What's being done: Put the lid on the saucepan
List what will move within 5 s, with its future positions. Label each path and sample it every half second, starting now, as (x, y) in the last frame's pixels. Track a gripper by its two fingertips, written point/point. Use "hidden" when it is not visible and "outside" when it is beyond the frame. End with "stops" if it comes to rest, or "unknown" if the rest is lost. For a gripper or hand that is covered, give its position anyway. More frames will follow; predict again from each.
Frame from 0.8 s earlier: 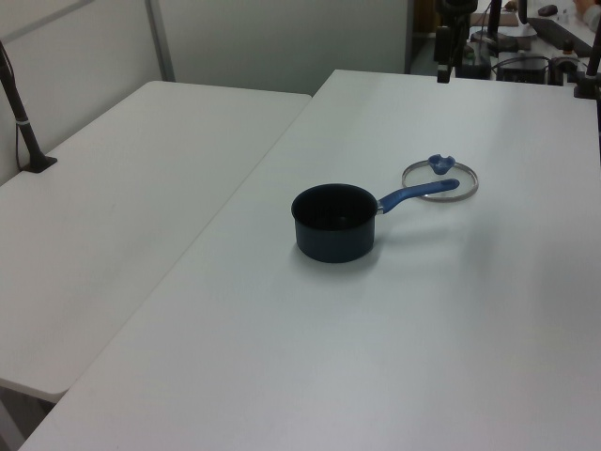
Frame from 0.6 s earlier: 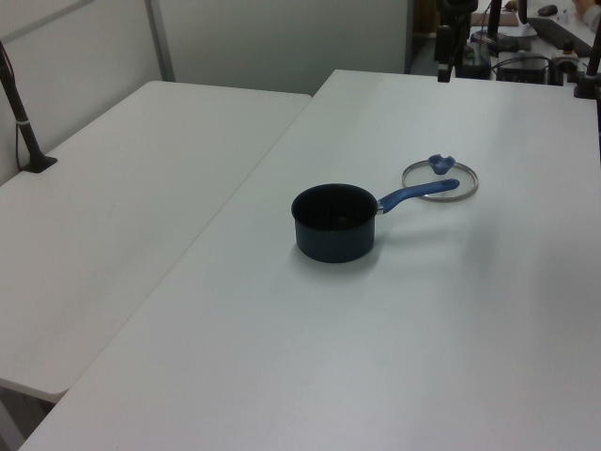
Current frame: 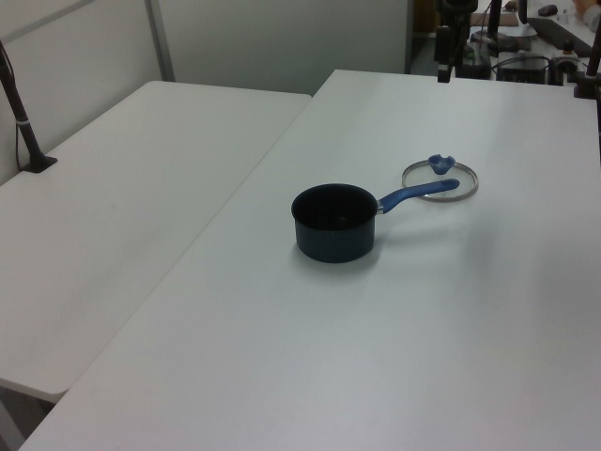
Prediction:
glass lid with blue knob: (440, 179) (440, 179) (440, 179) (440, 179) (440, 176) (434, 151) (415, 126) (393, 150) (372, 172) (357, 190) (342, 198)
gripper: (456, 68)/(444, 84) (451, 86)/(438, 102) (446, 128)/(436, 145) (444, 156)/(436, 173) (446, 162)/(441, 175) (442, 135)/(436, 147) (425, 110)/(416, 120) (403, 133)/(390, 145) (382, 152)/(368, 165) (370, 172)/(354, 185) (355, 181)/(337, 193)

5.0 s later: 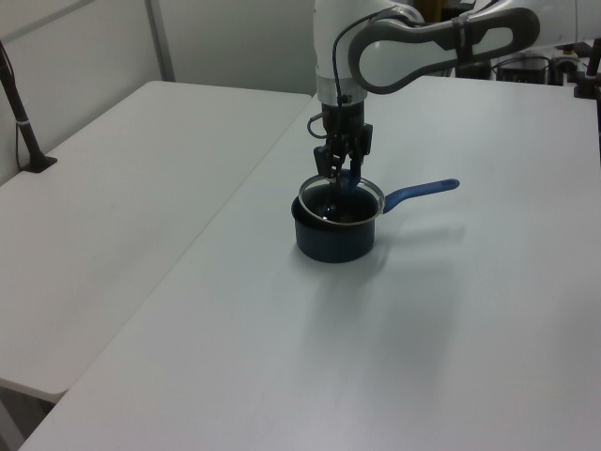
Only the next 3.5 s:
glass lid with blue knob: (342, 198) (335, 194) (333, 201) (336, 205) (341, 209) (348, 211) stops
dark saucepan with blue handle: (346, 220) (346, 220) (346, 220) (348, 221) (352, 223) (358, 225) stops
gripper: (355, 181)/(336, 193) (348, 177)/(328, 188) (346, 185)/(326, 196) (346, 189)/(325, 201) (354, 195)/(336, 208) (365, 193)/(343, 210) (365, 164)/(340, 183) (421, 76)/(402, 89)

